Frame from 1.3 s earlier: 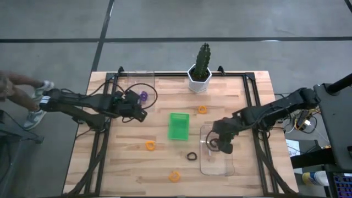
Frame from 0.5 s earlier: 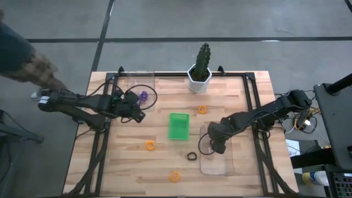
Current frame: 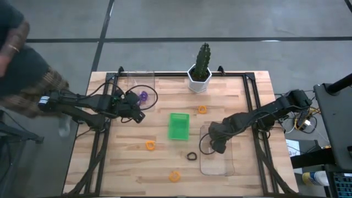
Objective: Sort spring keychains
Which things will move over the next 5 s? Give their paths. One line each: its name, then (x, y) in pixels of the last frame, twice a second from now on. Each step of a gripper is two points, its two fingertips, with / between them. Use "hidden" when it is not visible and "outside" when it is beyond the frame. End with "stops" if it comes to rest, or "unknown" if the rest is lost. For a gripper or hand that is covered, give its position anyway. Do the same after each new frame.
robot's left gripper: (137, 101)/(140, 105) (142, 102)/(145, 106) (156, 106)/(158, 109) (170, 120)/(171, 124) (177, 129)/(177, 133) (185, 144)/(186, 148) (187, 158)/(189, 162) (186, 153)/(188, 157) (186, 152)/(188, 156) (189, 153)/(191, 157) (188, 152)/(191, 156)
robot's right gripper: (217, 142)/(218, 139) (213, 139)/(213, 136) (222, 119)/(222, 118) (225, 117)/(225, 115) (224, 116)/(224, 115) (227, 115)/(226, 114) (231, 113)/(231, 111) stops

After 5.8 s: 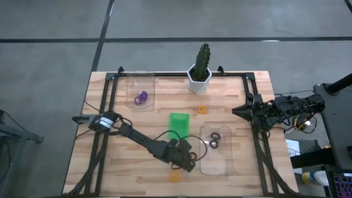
robot's left gripper: (189, 152)/(192, 155) (187, 150)/(190, 153) (189, 152)/(191, 155) (185, 152)/(187, 155) (182, 151)/(185, 154) (179, 151)/(182, 154) (179, 152)/(182, 154) (176, 153)/(178, 154) (175, 154)/(175, 154) (178, 150)/(178, 151) (203, 165)/(203, 165)

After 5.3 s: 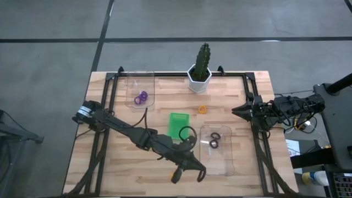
black spring keychain: (201, 175) (205, 138) (205, 118) (205, 113) (204, 110) (203, 109) (203, 108) (204, 108) (205, 108) (206, 110) (211, 126)
robot's left gripper: (204, 169)/(204, 169) (203, 133)/(203, 133) (202, 113)/(202, 113) (201, 106)/(201, 106) (200, 103)/(200, 103) (199, 102)/(199, 102) (199, 103)/(199, 103) (200, 104)/(200, 105) (200, 105)/(202, 108) (196, 105)/(199, 110) (170, 110)/(173, 114)
robot's right gripper: (232, 113)/(231, 111) (229, 115)/(229, 113) (219, 123)/(219, 118) (213, 115)/(215, 108) (205, 114)/(208, 107) (204, 111)/(207, 104) (205, 106)/(207, 102) (206, 105)/(206, 105) (206, 105)/(206, 105) (210, 105)/(210, 105) (214, 126)/(214, 126)

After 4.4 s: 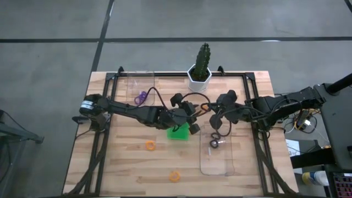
black spring keychain: (206, 107) (210, 122) (216, 142) (215, 142) (215, 142) (215, 141) (213, 139) stops
robot's left gripper: (198, 105)/(201, 110) (177, 109)/(179, 113) (161, 110)/(165, 114) (146, 105)/(150, 108) (147, 107)/(150, 110) (148, 108)/(152, 111) (156, 116)/(159, 119) (154, 113)/(155, 117) (152, 116)/(154, 120) stops
robot's right gripper: (208, 105)/(208, 105) (212, 119)/(212, 119) (223, 140)/(223, 140) (216, 143)/(216, 142) (216, 140)/(216, 139) (216, 140)/(216, 139) (216, 139)/(216, 138) (214, 139)/(216, 136) (209, 138)/(210, 136) (203, 121)/(204, 119) (207, 105)/(209, 102)

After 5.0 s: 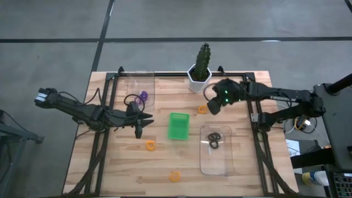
robot's right gripper: (207, 105)/(209, 102) (202, 108)/(206, 104) (198, 111)/(202, 107) (204, 114)/(208, 110) (203, 114)/(207, 110) (198, 115)/(201, 112) (197, 116)/(201, 112) (197, 114)/(201, 110) (197, 115)/(202, 111) (199, 113)/(201, 111) (201, 112)/(201, 112)

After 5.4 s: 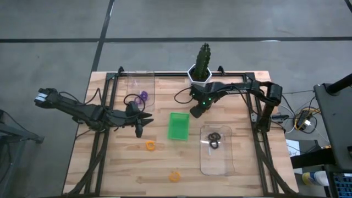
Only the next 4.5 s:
orange spring keychain: hidden hidden hidden (206, 121) (195, 117) (187, 118) (182, 120) (182, 123) (181, 125) hidden
robot's left gripper: (152, 115)/(153, 119) (152, 115)/(153, 119) (152, 115)/(153, 119) (152, 115)/(153, 119) (152, 115)/(153, 119) (152, 115)/(153, 119) (151, 116)/(153, 119) (150, 120)/(152, 124) (146, 122)/(148, 126) (143, 125)/(145, 128)
robot's right gripper: (199, 112)/(199, 112) (197, 117)/(198, 117) (208, 123)/(207, 123) (216, 129)/(216, 129) (194, 117)/(194, 117) (183, 117)/(183, 117) (181, 127)/(181, 127) (181, 129)/(181, 129) stops

